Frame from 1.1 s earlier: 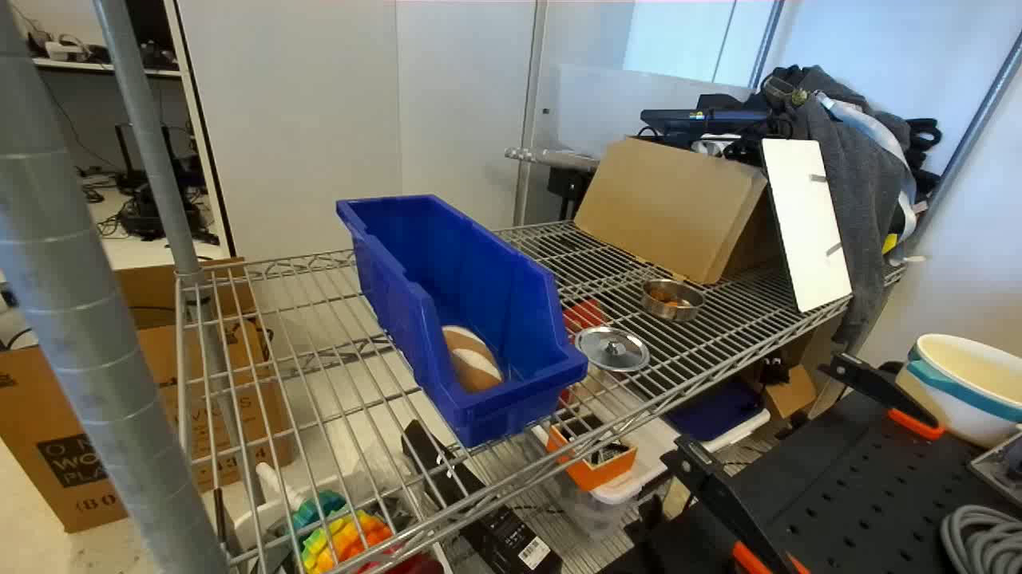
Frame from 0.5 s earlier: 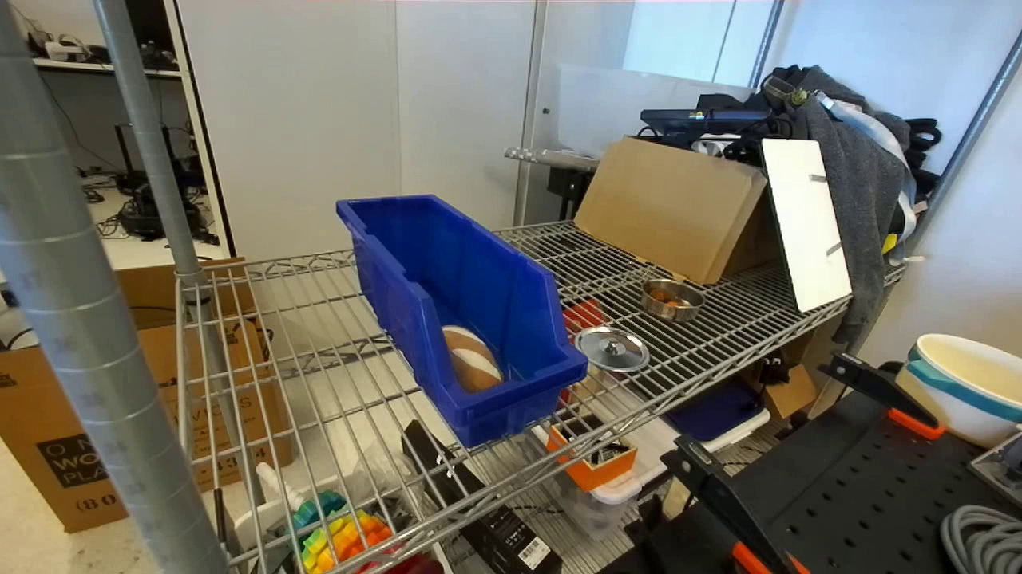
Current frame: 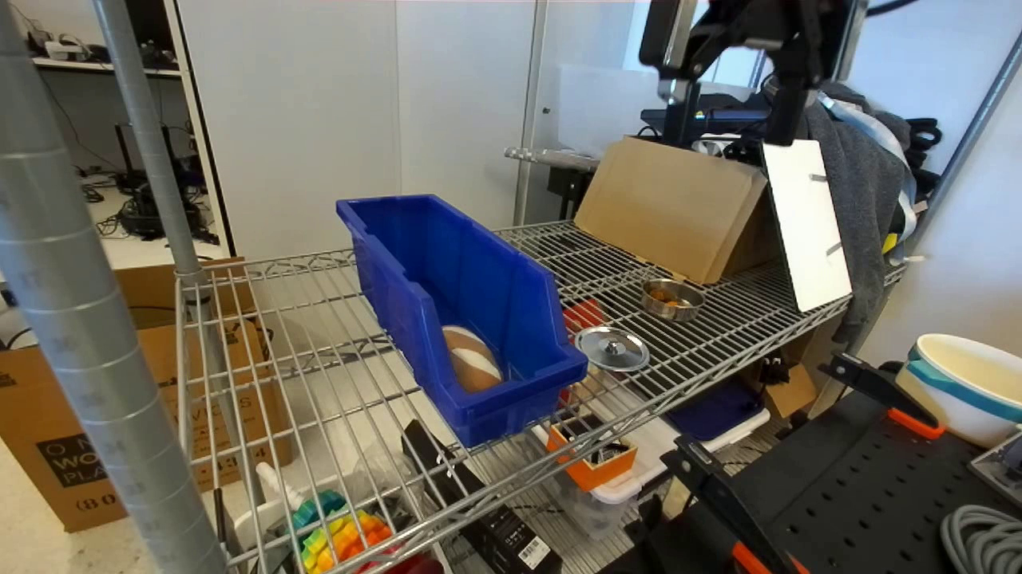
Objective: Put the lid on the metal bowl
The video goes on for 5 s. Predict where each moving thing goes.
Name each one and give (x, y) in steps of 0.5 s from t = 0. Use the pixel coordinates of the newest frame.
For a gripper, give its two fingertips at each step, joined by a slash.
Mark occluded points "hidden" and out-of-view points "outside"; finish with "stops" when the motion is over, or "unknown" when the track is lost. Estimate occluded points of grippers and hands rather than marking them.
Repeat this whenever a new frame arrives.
round silver lid with knob: (612, 349) (612, 349) (612, 349) (606, 342) (601, 336) (603, 319) (635, 265) (670, 258) (676, 277) (672, 291) (663, 290)
gripper: (775, 144)/(683, 144) (698, 245)/(628, 240) (669, 304)/(605, 306) (643, 333)/(582, 336) (617, 341)/(591, 341) (603, 310)/(590, 309) (641, 256)/(628, 253) (682, 253)/(670, 250) (694, 278)/(682, 275) (679, 286)/(667, 284) (676, 288)/(657, 284)

